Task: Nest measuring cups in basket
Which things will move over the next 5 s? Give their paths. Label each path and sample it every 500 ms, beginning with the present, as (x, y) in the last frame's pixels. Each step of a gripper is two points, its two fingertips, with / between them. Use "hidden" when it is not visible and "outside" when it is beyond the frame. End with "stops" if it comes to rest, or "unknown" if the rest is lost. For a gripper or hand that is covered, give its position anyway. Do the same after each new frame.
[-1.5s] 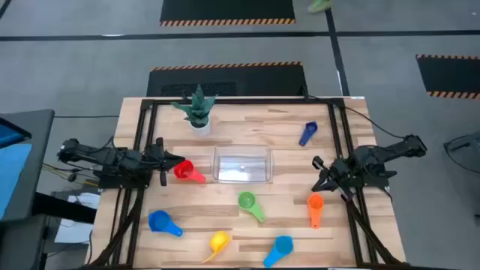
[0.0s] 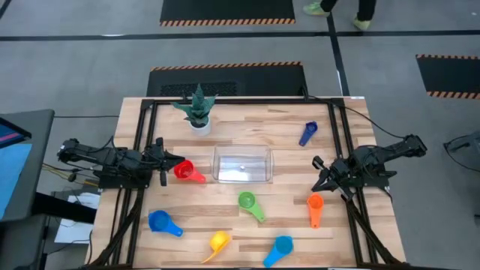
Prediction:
robot's left gripper: (185, 159)/(185, 160) (185, 159)/(185, 160) (185, 153)/(185, 153) (178, 136)/(178, 136) (178, 135)/(178, 135) (176, 134)/(176, 134) (184, 150)/(184, 150) (171, 130)/(171, 130) (166, 125)/(167, 127) (177, 149)/(181, 158) (184, 159)/(184, 168)
robot's right gripper: (314, 191)/(312, 189) (314, 191)/(312, 189) (314, 185)/(313, 182) (332, 174)/(331, 171) (336, 166)/(335, 162) (336, 166)/(335, 163) (302, 156)/(302, 155) (297, 157)/(297, 156) stops

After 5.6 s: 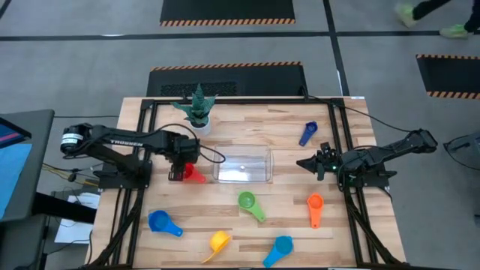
red measuring cup: (188, 171) (188, 171) (188, 175) (217, 165) (238, 163) (243, 165) stops
robot's left gripper: (185, 160)/(184, 167) (188, 161)/(187, 168) (186, 167)/(186, 168) (200, 158)/(200, 158) (237, 153)/(237, 153) (237, 155)/(237, 155) (234, 157)/(235, 160) (230, 151)/(231, 157) (211, 167)/(211, 174) (169, 192)/(170, 198) (163, 205)/(163, 211)

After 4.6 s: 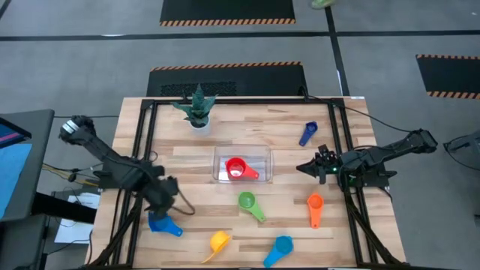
large blue measuring cup: (164, 223) (164, 223) (164, 223) (175, 224) (206, 191) (229, 169) (240, 168) (240, 167) (239, 168) stops
robot's left gripper: (166, 195)/(166, 201) (162, 206)/(163, 211) (164, 206)/(164, 212) (167, 219)/(167, 220) (209, 177)/(209, 177) (236, 150)/(236, 150) (239, 158)/(239, 158) (236, 156)/(236, 158) (236, 155)/(236, 159) (256, 163)/(255, 166) (253, 155)/(253, 158)
robot's right gripper: (296, 168)/(296, 167) (296, 168)/(296, 167) (296, 169)/(296, 168) (296, 169)/(296, 168) (296, 168)/(296, 168) (297, 172)/(297, 171) (297, 175)/(297, 174) stops

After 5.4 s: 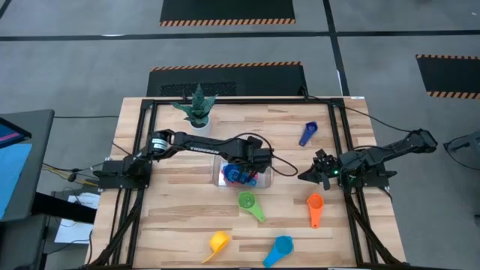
yellow measuring cup: (218, 244) (218, 244) (218, 244) (218, 244) (218, 244) (218, 244) (217, 243) (217, 243) (213, 239) (200, 223) (197, 221)
robot's left gripper: (251, 160)/(250, 163) (253, 155)/(252, 158) (236, 178)/(236, 179) (226, 191)/(226, 191) (184, 193)/(184, 193) (207, 224)/(207, 224) (228, 248)/(228, 248) (223, 252)/(223, 252) (221, 244)/(221, 244) (215, 242)/(215, 242) (220, 265)/(220, 265)
robot's right gripper: (298, 178)/(298, 176) (298, 178)/(298, 177) (298, 178)/(298, 177) (303, 169)/(302, 168) (307, 157)/(307, 157) (310, 150)/(310, 149) (312, 158)/(311, 156) stops

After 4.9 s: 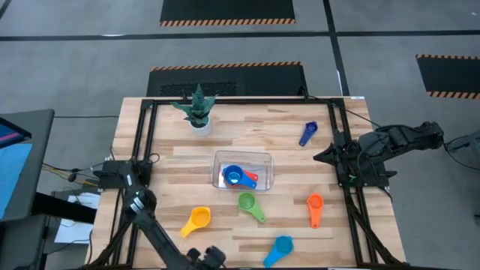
yellow measuring cup: (197, 221) (197, 221) (197, 221) (197, 221) (197, 221) (198, 222) (201, 225) (204, 228) (208, 230) (213, 229) (218, 229)
robot's left gripper: outside (212, 247)/(213, 248) (216, 233)/(220, 239) (192, 200)/(194, 203) (195, 202)/(195, 208) (204, 203)/(204, 212) (203, 206)/(203, 215) (198, 215)/(201, 217) (208, 219)/(211, 219) (217, 209)/(219, 212) (223, 213)/(221, 217)

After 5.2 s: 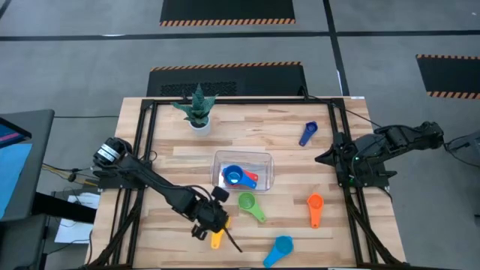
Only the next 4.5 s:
yellow measuring cup: (220, 229) (219, 227) (219, 227) (218, 223) (217, 220) (216, 219) (216, 219) (222, 222) (231, 195) (237, 175)
robot's left gripper: (222, 214)/(221, 217) (223, 216)/(223, 217) (214, 220)/(214, 220) (215, 223)/(215, 223) (219, 220)/(220, 221) (201, 209)/(205, 217) (203, 211)/(207, 219) (210, 218)/(211, 218) (223, 170)/(223, 170) (234, 155)/(234, 155)

